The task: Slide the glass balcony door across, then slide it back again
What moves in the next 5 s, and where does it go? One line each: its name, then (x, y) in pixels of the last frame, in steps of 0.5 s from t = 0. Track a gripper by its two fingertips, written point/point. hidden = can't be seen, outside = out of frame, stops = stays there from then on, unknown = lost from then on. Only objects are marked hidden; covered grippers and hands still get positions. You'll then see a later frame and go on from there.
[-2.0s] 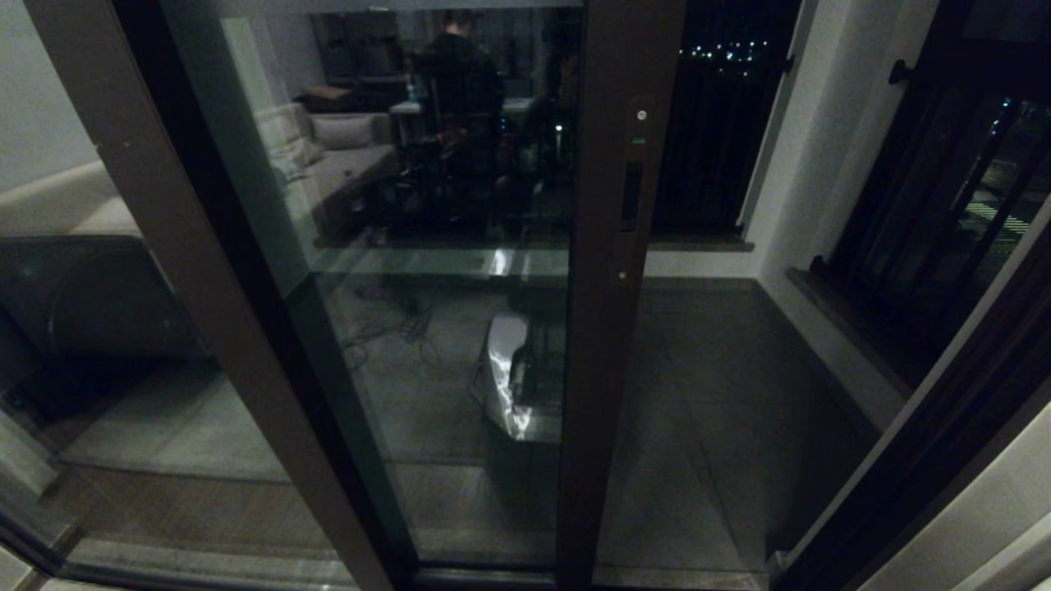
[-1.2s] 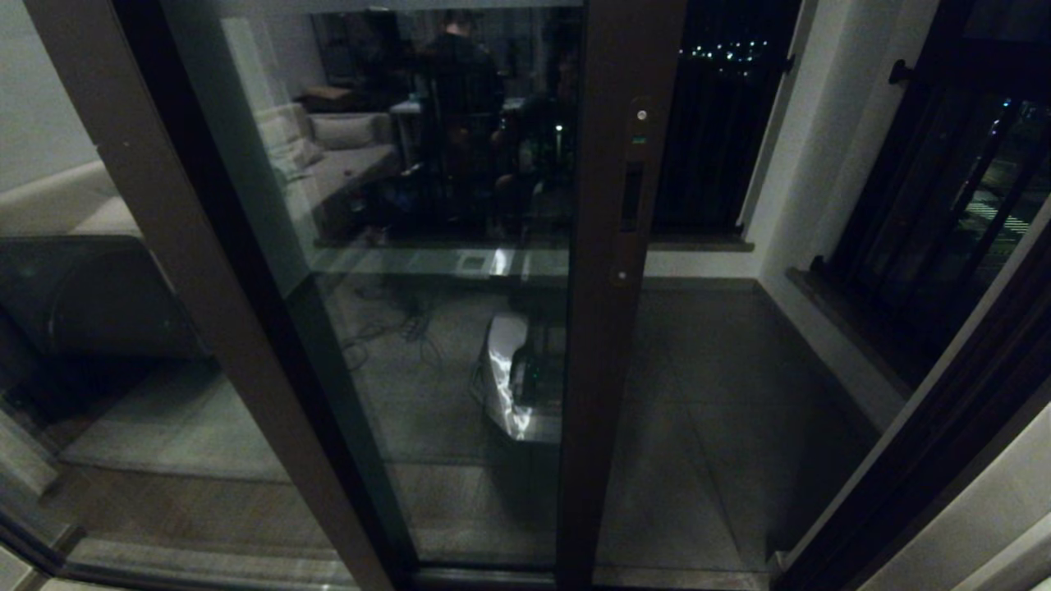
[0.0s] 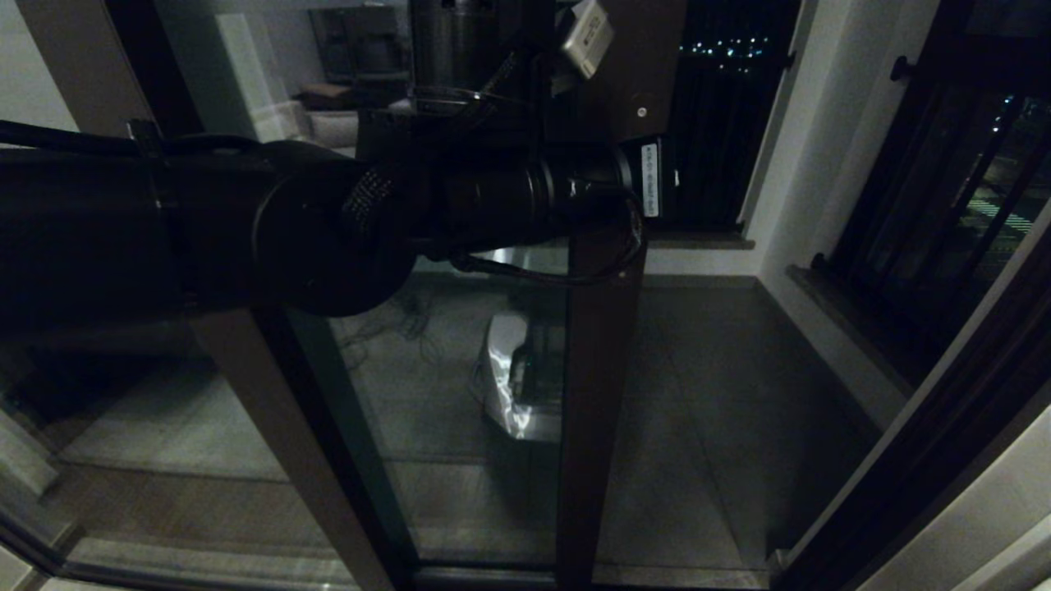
sliding glass door: (447, 276) (447, 276) (447, 276) (446, 276) (439, 276) (422, 276) (403, 276) (392, 276) stops
robot's left gripper: (681, 153)/(685, 152) (697, 165)/(700, 165) (681, 192)/(684, 193) (661, 188)/(664, 188) (637, 178)/(640, 178) (613, 187)/(616, 187) (586, 189)/(589, 189) (526, 190)/(529, 190) (518, 154)/(522, 154) (636, 184)/(640, 184) (585, 144)/(588, 144)

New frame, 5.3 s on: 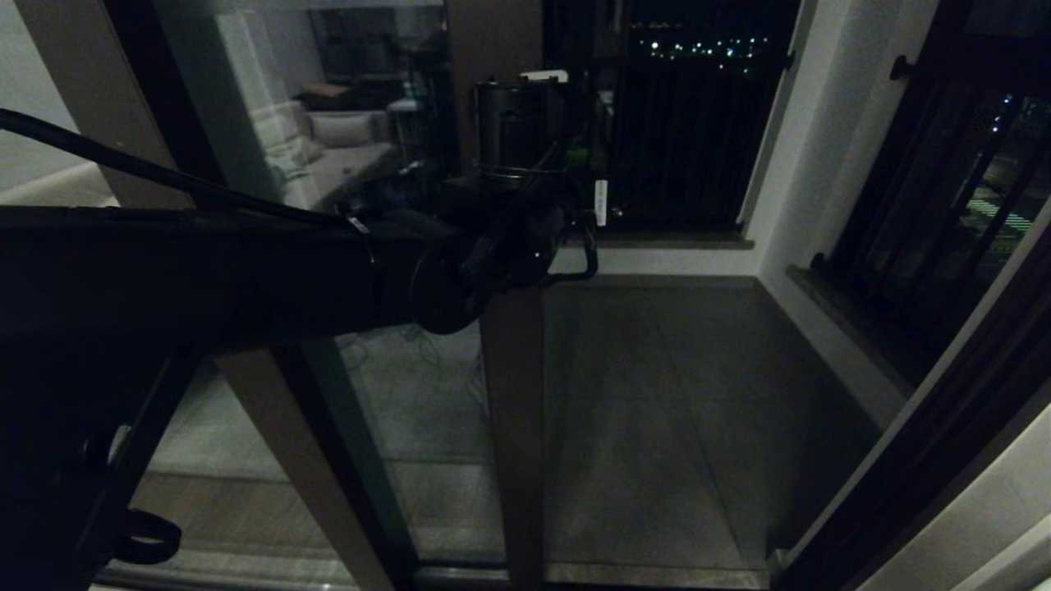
sliding glass door: (389, 276) (381, 276) (363, 276) (344, 276) (327, 276) (307, 276) (291, 276) (288, 276) stops
robot's left gripper: (564, 162)/(567, 162) (530, 171)/(532, 171) (503, 185)/(505, 185) (466, 180)/(469, 180) (419, 175)/(422, 175) (381, 175)/(384, 175) (370, 167)/(373, 167) (342, 176)/(345, 176) (162, 205)/(166, 205) outside outside

